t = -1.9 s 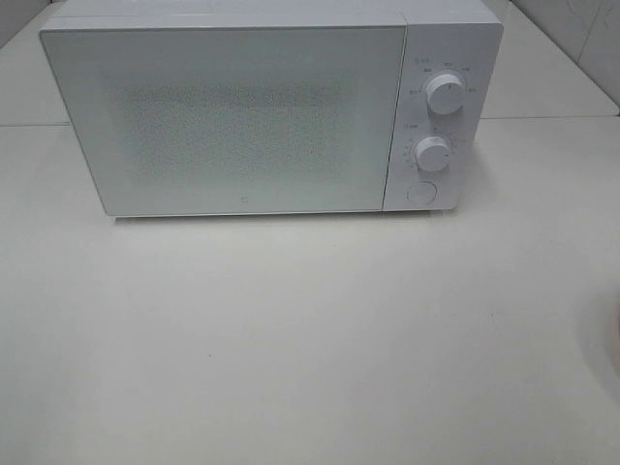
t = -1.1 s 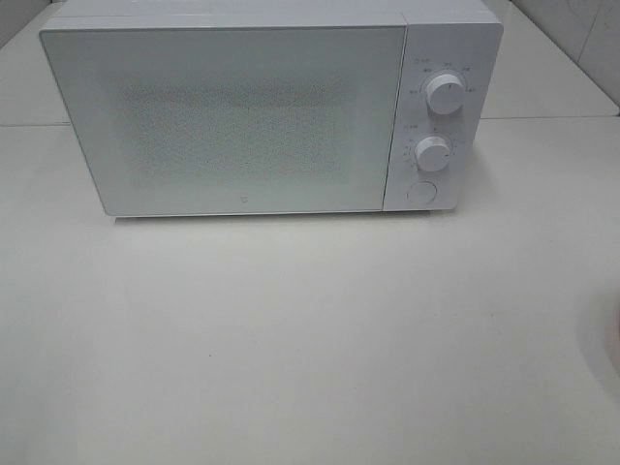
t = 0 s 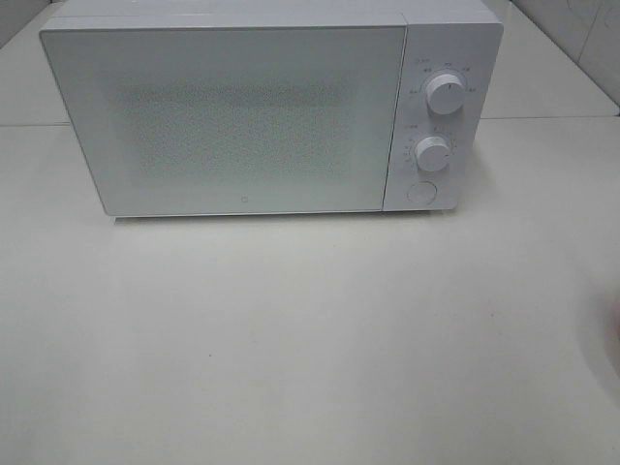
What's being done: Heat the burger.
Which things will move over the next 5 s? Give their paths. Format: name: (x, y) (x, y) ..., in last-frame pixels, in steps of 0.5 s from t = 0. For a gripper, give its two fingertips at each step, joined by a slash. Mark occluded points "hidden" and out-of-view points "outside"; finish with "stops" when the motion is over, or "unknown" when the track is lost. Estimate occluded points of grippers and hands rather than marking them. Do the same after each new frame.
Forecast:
black robot gripper: outside outside (541, 100)/(542, 89) (516, 133)/(519, 124) (491, 167)/(495, 159) (480, 193)/(483, 186) (477, 215)/(478, 208) (471, 231)/(471, 223) (452, 197)/(452, 188) (430, 204)/(430, 197) (420, 198)/(420, 190)

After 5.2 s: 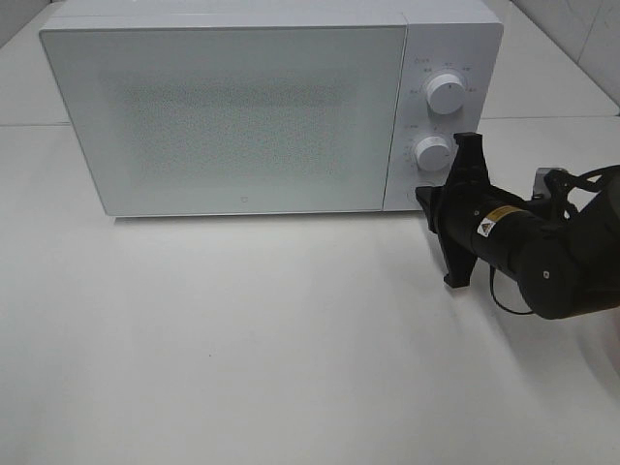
white microwave door: (235, 122) (235, 122) (235, 122) (234, 126) (227, 144) (169, 198) (146, 212) (141, 215) stops
black robot gripper: (417, 196)/(417, 188) (416, 197)/(416, 190) (419, 193)/(419, 185) (418, 192)/(418, 184) (414, 193)/(414, 185) (414, 193)/(414, 185) (418, 193)/(418, 185) (421, 216)/(421, 208) (439, 199)/(439, 191) (462, 209)/(449, 152) (486, 238)/(473, 201)

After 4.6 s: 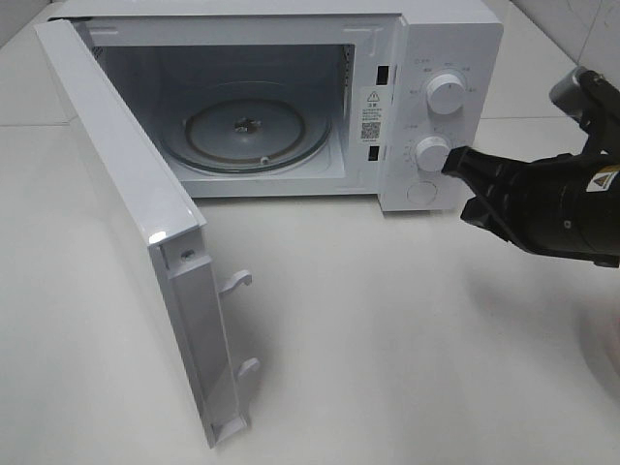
black robot gripper: (462, 216)/(444, 171) (495, 246)/(483, 212) (528, 275)/(523, 254) (583, 281)/(575, 263) (606, 303)/(600, 286) (601, 324)/(595, 307) (589, 338)/(584, 320) (588, 341)/(583, 324) (592, 344)/(586, 329) (607, 342)/(602, 329) (618, 341)/(615, 327)

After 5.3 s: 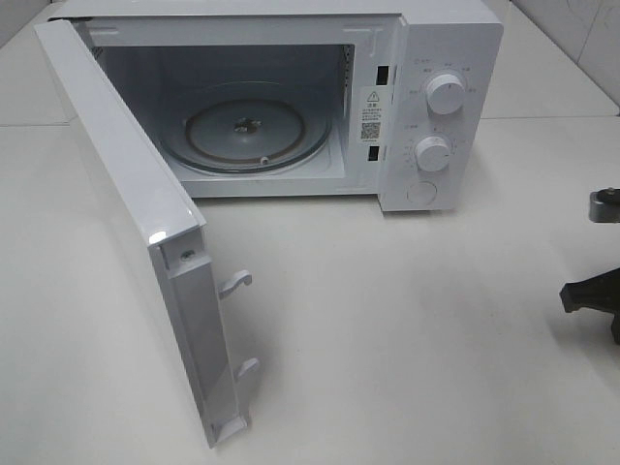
pink plate: hidden (618, 346) (618, 341) hidden hidden hidden hidden (604, 274) (562, 277) (513, 274) (440, 256)
burger: hidden hidden hidden hidden hidden hidden hidden (614, 225) (551, 218) (502, 214) (411, 209)
black robot gripper: (617, 343)/(613, 328) (598, 347)/(590, 333) (600, 340)/(593, 328) (618, 295)/(618, 286) outside outside (607, 295)/(609, 287) (577, 295)/(583, 289) (551, 291)/(559, 287) (524, 284)/(532, 281) (475, 278)/(482, 270)

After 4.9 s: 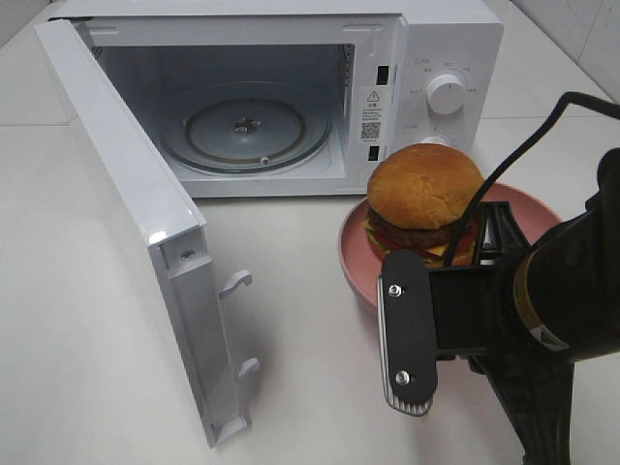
pink plate: (453, 259) (385, 247) (360, 199) (354, 201) (351, 210) (351, 207) (325, 189) (283, 191) (258, 169) (248, 153) (246, 140)
burger: (426, 210) (349, 206) (326, 158) (319, 161) (316, 171) (315, 168) (294, 153) (254, 157) (232, 137) (224, 120) (225, 105)
black robot gripper: (484, 278)/(491, 271) (438, 276)/(444, 265) (422, 232)/(426, 220) (418, 234)/(424, 222) (418, 244)/(426, 232) (418, 241)/(426, 229) (386, 218)/(391, 206) (336, 218)/(342, 206) (309, 192)/(315, 180) (293, 173)/(297, 161) (279, 157)/(282, 146)

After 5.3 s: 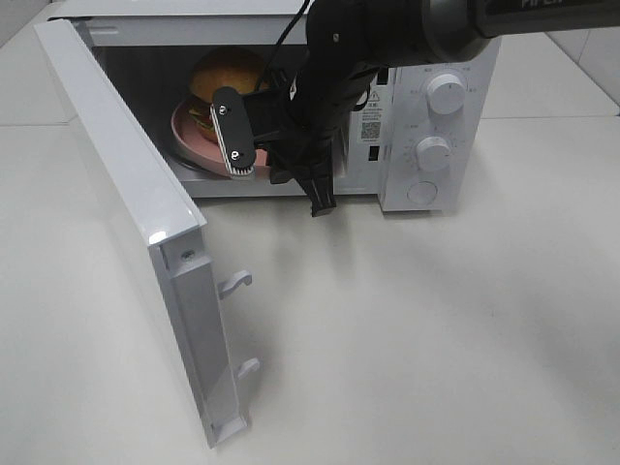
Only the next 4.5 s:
black robot gripper: (272, 150)/(275, 139) (263, 145)/(266, 133) (260, 145)/(263, 128) (265, 154)/(269, 123) (286, 179)/(291, 136) (313, 223)/(329, 186) (340, 271)/(369, 268) (387, 299)/(409, 314) (517, 299)/(532, 317) outside

